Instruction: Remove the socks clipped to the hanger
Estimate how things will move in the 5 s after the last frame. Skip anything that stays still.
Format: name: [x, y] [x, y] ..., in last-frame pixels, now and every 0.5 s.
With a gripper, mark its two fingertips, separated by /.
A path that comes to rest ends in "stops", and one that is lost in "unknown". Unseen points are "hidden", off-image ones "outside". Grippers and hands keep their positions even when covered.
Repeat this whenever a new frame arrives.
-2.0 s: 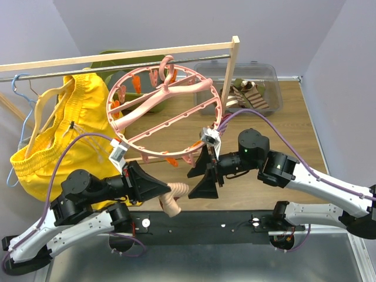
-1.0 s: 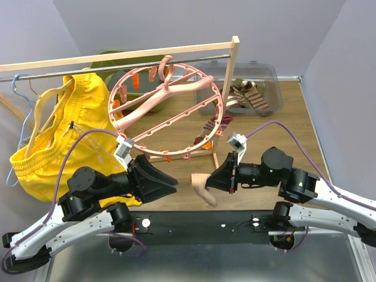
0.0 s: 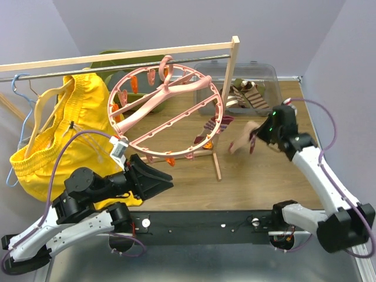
beige and maroon striped sock: [245, 137] [248, 83] [246, 89] [245, 100] stops
beige and maroon striped sock: [214, 129] [216, 128] [216, 127] [216, 128] [214, 129] [213, 130] [217, 151] [212, 177] [189, 184] [180, 178] [181, 175]
pink round clip hanger: [165, 109] [165, 109] [165, 109] [165, 109] [165, 109] [164, 109] [166, 111] [167, 111] [168, 107] [171, 103] [171, 103]
robot's left gripper: [172, 177]/[173, 183] [170, 175]/[171, 181] [171, 174]/[172, 180] [173, 177]/[174, 182] [172, 177]/[173, 182] [172, 177]/[173, 182] [172, 182]/[171, 187] [179, 174]/[178, 183] [176, 169]/[178, 178] [176, 161]/[180, 170] [176, 158]/[179, 160]
robot's right gripper: [255, 132]/[255, 132] [258, 70]/[264, 74] [248, 108]/[262, 115] [229, 136]/[237, 133] [227, 123]/[231, 119] [223, 124]/[224, 124] [226, 135]/[226, 135] [198, 162]/[198, 162] [180, 162]/[180, 162] [175, 158]/[175, 158] [174, 158]/[174, 158]

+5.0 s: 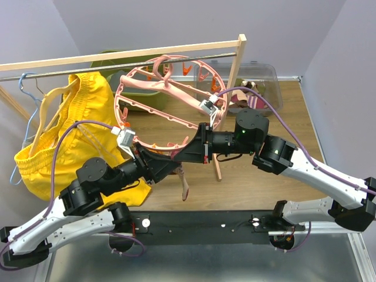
beige and maroon striped sock: [181, 175] [180, 173] [184, 178] [190, 184] [194, 184] [197, 183] stops
pink round clip hanger: [171, 103] [167, 106] [169, 104] [171, 102] [169, 100] [167, 98] [166, 96] [166, 95] [165, 96] [161, 96] [160, 96]
robot's left gripper: [176, 158]/[179, 160] [176, 162]/[176, 162] [177, 167]/[177, 167] [190, 174]/[190, 174] [195, 173]/[195, 173] [197, 173]/[197, 173] [198, 172]/[198, 172] [200, 171]/[200, 171] [198, 171]/[198, 171] stops
robot's right gripper: [174, 158]/[174, 158] [177, 163]/[178, 162] [186, 158]/[193, 154] [184, 154]/[192, 149] [184, 154]/[197, 150] [188, 157]/[203, 152] [194, 168]/[203, 164] [183, 155]/[201, 149] [187, 155]/[204, 149] [181, 149]/[194, 144] [185, 146]/[191, 143]

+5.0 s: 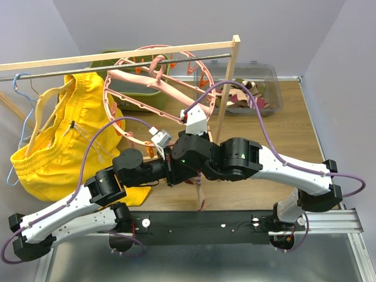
beige and maroon striped sock: [199, 183] [194, 187] [193, 188] [193, 186] [191, 184] [200, 190] [225, 166] [251, 113] [249, 63] [242, 101] [244, 101]
pink round clip hanger: [160, 96] [162, 96] [165, 98] [165, 102] [164, 102] [162, 106] [167, 108] [162, 108] stops
robot's left gripper: [197, 172]/[197, 172] [196, 180]/[196, 180] [191, 180]/[191, 180] [192, 178]/[192, 178] [191, 178]/[191, 178] [182, 175]/[184, 180] [176, 174]/[179, 179] [171, 175]/[172, 182] [169, 174]/[170, 182] [180, 178]/[181, 186] [173, 177]/[174, 185]
robot's right gripper: [185, 146]/[191, 143] [186, 145]/[192, 143] [181, 151]/[199, 144] [191, 167]/[208, 157] [182, 172]/[185, 170] [202, 169]/[202, 169] [241, 143]/[241, 143] [261, 91]/[261, 91] [260, 43]/[261, 43] [240, 97]/[256, 105] [237, 124]/[252, 129]

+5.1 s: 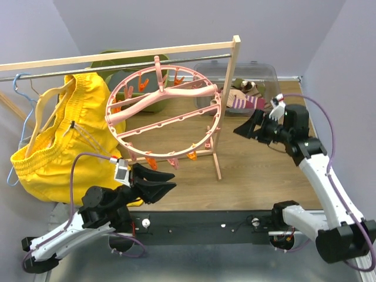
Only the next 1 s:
robot's left gripper: [174, 175]/[175, 182] [172, 166]/[172, 170] [169, 163]/[169, 166]
robot's right gripper: [235, 130]/[248, 135] [232, 156]/[241, 161] [235, 161]/[241, 166]

